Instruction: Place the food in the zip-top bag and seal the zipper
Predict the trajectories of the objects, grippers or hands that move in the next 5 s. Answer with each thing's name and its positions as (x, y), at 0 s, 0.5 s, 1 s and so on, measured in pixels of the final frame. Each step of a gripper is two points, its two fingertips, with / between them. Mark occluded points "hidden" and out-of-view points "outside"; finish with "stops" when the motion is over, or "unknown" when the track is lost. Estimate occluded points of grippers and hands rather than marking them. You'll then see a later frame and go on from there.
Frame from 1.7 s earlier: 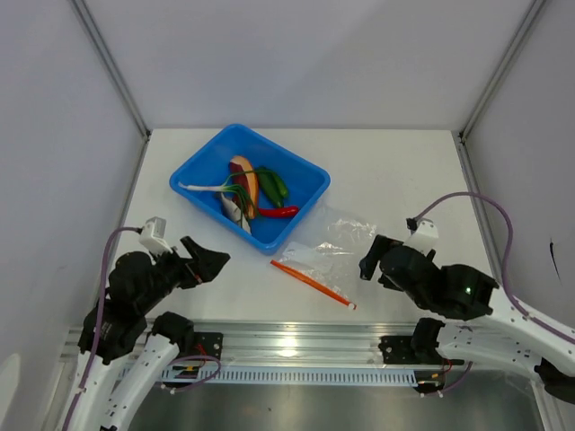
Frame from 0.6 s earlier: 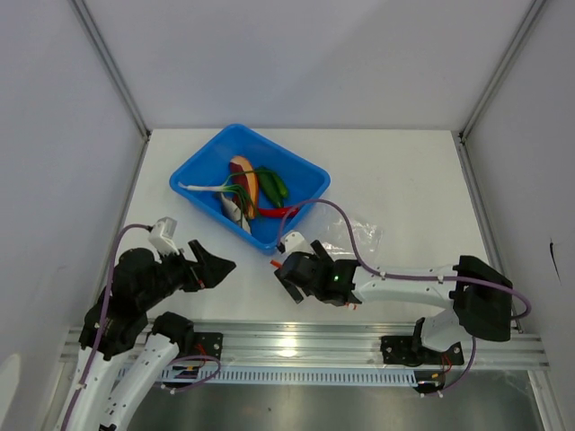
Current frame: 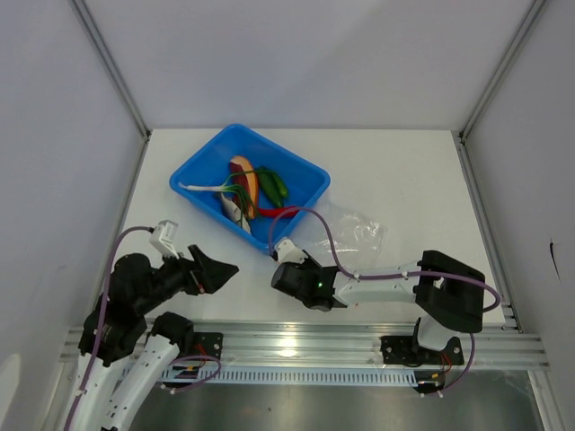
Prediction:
clear zip-top bag with orange zipper: (336, 251) (362, 246) (384, 243) (387, 246) (390, 247) (389, 248) stops
orange and dark red food slice: (244, 185) (244, 185) (244, 185) (244, 185) (244, 185) (244, 185) (244, 186) (243, 186) (244, 186) (255, 189) (262, 190)
robot's left gripper: (216, 266)/(237, 266) (218, 230)/(242, 224) (240, 176)/(262, 170) (253, 164)/(272, 161) (247, 172)/(266, 169) (244, 187)/(260, 186) (241, 192)/(254, 191) (238, 193)/(255, 193) (249, 192)/(249, 192) (257, 172)/(257, 172) (243, 183)/(270, 179)
robot's right gripper: (311, 271)/(317, 265) (333, 259)/(333, 259) (368, 242)/(368, 242) (369, 244)/(369, 244) (372, 244)/(372, 244) (371, 244)/(371, 244) (369, 243)/(369, 243) stops

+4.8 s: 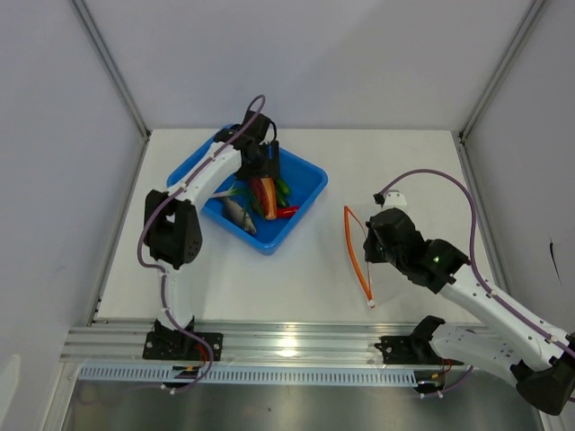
clear zip-top bag with orange zipper: (385, 249) (385, 249) (384, 250) (384, 250) (384, 250) (384, 250) (381, 249) (373, 237) stops
orange and dark red food slice: (262, 190) (262, 190) (262, 190) (262, 190) (262, 190) (261, 184) (260, 151) (280, 185) (288, 239) (295, 258) (300, 260)
robot's left gripper: (250, 180)/(274, 178) (224, 192)/(245, 180) (248, 184)/(272, 175) (251, 182)/(275, 178) (255, 192)/(278, 192) (263, 189)/(267, 189) (259, 151)/(264, 151) (274, 188)/(278, 187) (279, 249)/(280, 250) (288, 261)/(289, 260) (292, 263)/(293, 262)
robot's right gripper: (366, 244)/(366, 244) (366, 244)/(366, 244) (364, 246)/(364, 246) (364, 246)/(364, 246) (365, 246)/(365, 246) (365, 246)/(365, 246) (362, 245)/(362, 245) (352, 228)/(352, 228) (351, 225)/(351, 225) (352, 220)/(352, 220) (349, 225)/(349, 225)

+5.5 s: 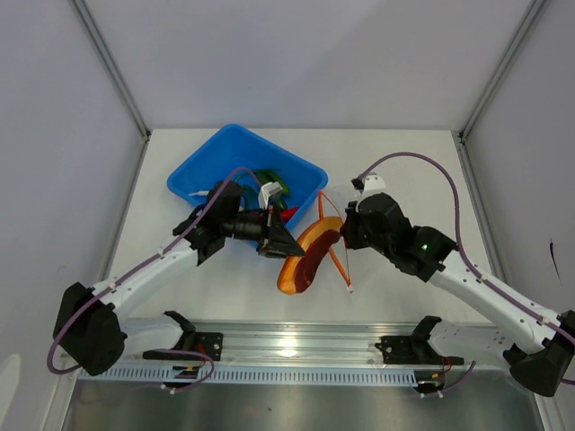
clear zip-top bag with orange zipper: (365, 242) (352, 240) (355, 235) (361, 234) (367, 232) (375, 248) (373, 248) (366, 240) (352, 232) (344, 249) (340, 248)
orange and dark red food slice: (310, 254) (318, 230) (326, 227) (327, 228) (328, 229) (329, 244) (335, 254) (343, 256) (344, 238) (342, 262) (339, 262)
robot's left gripper: (303, 256)/(305, 254) (314, 233)/(316, 232) (320, 232)/(322, 231) (322, 233)/(323, 233) (325, 235)/(326, 236) (326, 247)/(328, 248) (329, 263)/(329, 263) (342, 250)/(343, 249) (336, 234)/(346, 230) (309, 234)/(324, 236) (301, 262)/(313, 263)
robot's right gripper: (342, 229)/(342, 229) (332, 232)/(332, 232) (330, 232)/(330, 232) (331, 234)/(331, 234) (327, 239)/(327, 239) (341, 233)/(341, 233) (347, 231)/(347, 231) (340, 238)/(340, 238) stops

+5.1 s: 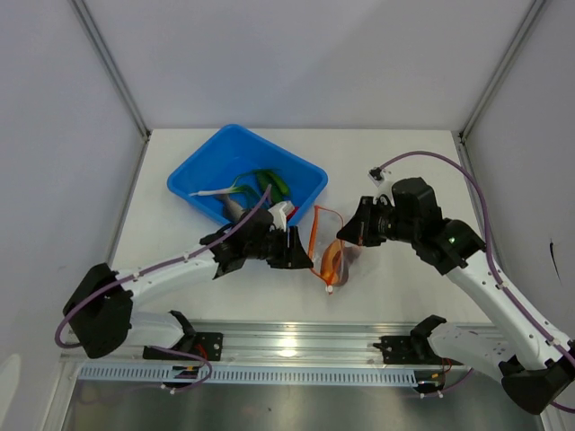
clear zip-top bag with orange zipper: (340, 248) (344, 249) (343, 237) (336, 214) (346, 229) (355, 244) (357, 243) (349, 244) (342, 245) (354, 246) (351, 244)
orange and dark red food slice: (339, 262) (344, 263) (341, 256) (328, 241) (343, 251) (357, 260) (358, 262) (350, 261) (341, 260) (356, 269) (352, 267)
robot's left gripper: (302, 264)/(312, 265) (316, 258)/(324, 258) (331, 251)/(331, 251) (348, 207)/(348, 207) (348, 232)/(348, 232) (344, 249)/(344, 249) (338, 243)/(338, 243) (328, 245)/(328, 245) (327, 244)/(327, 244) (332, 240)/(332, 240) (339, 244)/(339, 244)
robot's right gripper: (339, 234)/(339, 234) (341, 236)/(341, 236) (346, 234)/(346, 234) (373, 202)/(373, 202) (374, 211)/(374, 211) (368, 227)/(368, 227) (360, 228)/(360, 228) (357, 233)/(357, 233) (355, 230)/(355, 230) (354, 235)/(354, 235) (346, 236)/(346, 236)

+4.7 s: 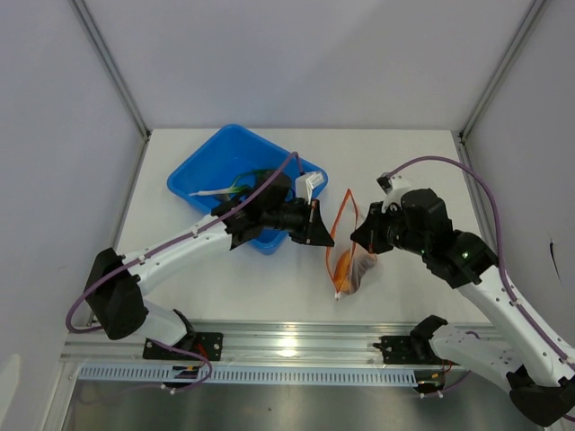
green onion: (234, 191) (234, 191) (234, 191) (234, 191) (234, 191) (234, 191) (234, 191) (234, 191) (234, 191) (234, 191) (237, 171)
robot's left gripper: (334, 244)/(334, 244) (342, 243)/(342, 243) (344, 243)/(344, 243) (334, 248)/(337, 249) (306, 232)/(325, 238) (253, 206)/(271, 200) (249, 173)/(271, 161) (239, 186)/(258, 169) (232, 200)/(246, 182) (233, 200)/(243, 186) (238, 192)/(238, 192)
robot's right gripper: (352, 235)/(352, 235) (342, 237)/(346, 236) (346, 242)/(347, 242) (356, 234)/(356, 234) (356, 231)/(356, 231) stops

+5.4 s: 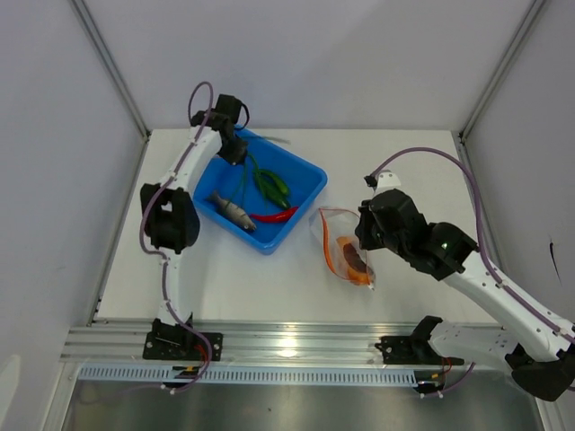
clear zip-top bag with orange zipper: (345, 246) (341, 236) (339, 229) (334, 230) (329, 233) (330, 234) (330, 234) (331, 233) (331, 233) (333, 235) (333, 240)
orange and dark red food slice: (354, 260) (350, 250) (348, 244) (342, 246) (336, 250) (334, 250) (332, 252) (336, 252) (337, 248) (341, 249) (343, 253)
green onion: (239, 154) (245, 155) (264, 191) (284, 212) (298, 216) (307, 218) (315, 225) (309, 238) (299, 262) (299, 285) (307, 280)
robot's left gripper: (242, 163)/(242, 163) (244, 150)/(244, 150) (264, 201)/(264, 201) (287, 219)/(287, 219) (299, 218)/(299, 218) (311, 218)/(311, 218) (325, 223)/(325, 223) (310, 238)/(310, 238) (292, 269)/(292, 269) (297, 290)/(297, 290) (304, 282)/(304, 282)
robot's right gripper: (357, 230)/(357, 230) (353, 222)/(353, 222) (351, 213)/(351, 213) (339, 215)/(339, 215) (331, 218)/(331, 218) (329, 217)/(329, 217) (327, 219)/(327, 219) (332, 219)/(332, 219) (339, 220)/(339, 220) (339, 222)/(339, 222) (336, 229)/(336, 229)

